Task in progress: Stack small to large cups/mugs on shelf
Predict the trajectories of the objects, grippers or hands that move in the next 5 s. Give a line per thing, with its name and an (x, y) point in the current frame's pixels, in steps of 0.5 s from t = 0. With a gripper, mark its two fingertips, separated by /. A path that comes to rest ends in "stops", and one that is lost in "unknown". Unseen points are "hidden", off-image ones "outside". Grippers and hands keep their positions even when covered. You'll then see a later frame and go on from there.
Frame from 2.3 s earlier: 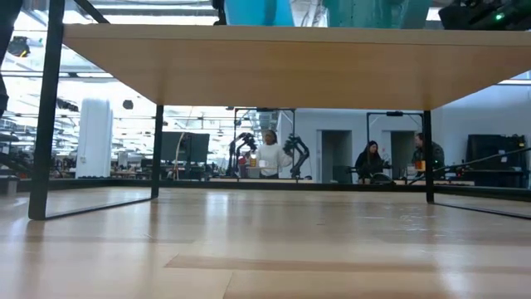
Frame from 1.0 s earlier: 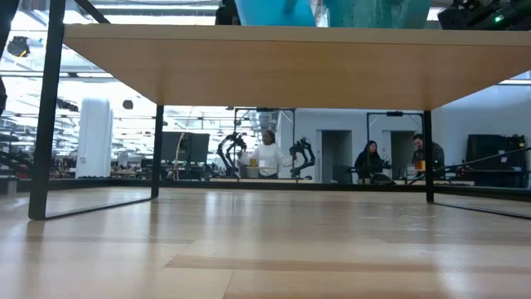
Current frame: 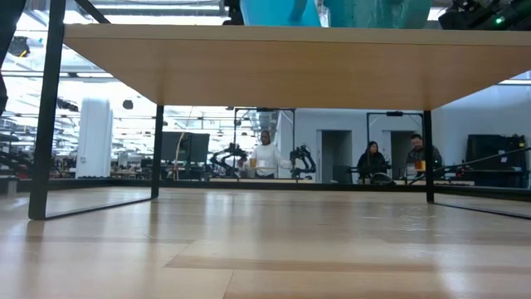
left gripper: (246, 25)/(270, 20) (246, 25)/(271, 20) (247, 25)/(272, 20) (249, 25)/(274, 20) (247, 22)/(274, 18) (244, 17)/(272, 15) (241, 16)/(277, 15) (237, 15)/(282, 14) (236, 13)/(283, 12) (235, 12)/(284, 11) outside

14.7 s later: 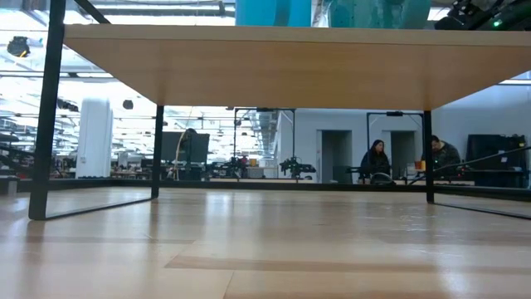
clear glass mug: hidden hidden hidden hidden hidden hidden hidden (162, 7) (171, 7) stops

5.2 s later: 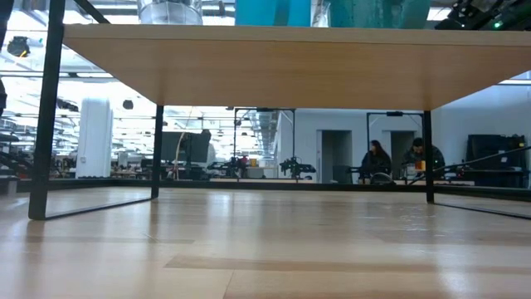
clear glass mug: (170, 10) (171, 11) (171, 10) (182, 10) (195, 10) (190, 11) (184, 11) (179, 11) stops
left gripper: outside (161, 7)/(184, 7) (163, 7)/(186, 7) outside outside outside (174, 6)/(195, 6) (168, 6)/(192, 6) (170, 12)/(194, 12) (173, 22)/(192, 21) (173, 22)/(196, 21)
right gripper: (387, 39)/(405, 41) (387, 39)/(405, 41) (386, 40)/(404, 42) (382, 45)/(401, 47) (380, 48)/(398, 50) (379, 45)/(397, 46) stops

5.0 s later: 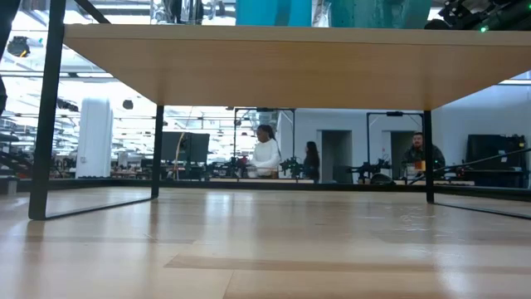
left gripper: (173, 22)/(196, 21) (173, 18)/(200, 21) (175, 19)/(206, 23) (178, 17)/(214, 23) (178, 17)/(215, 23) (179, 16)/(217, 23) (181, 12)/(217, 22) (181, 12)/(215, 22) (180, 8)/(210, 17) outside outside

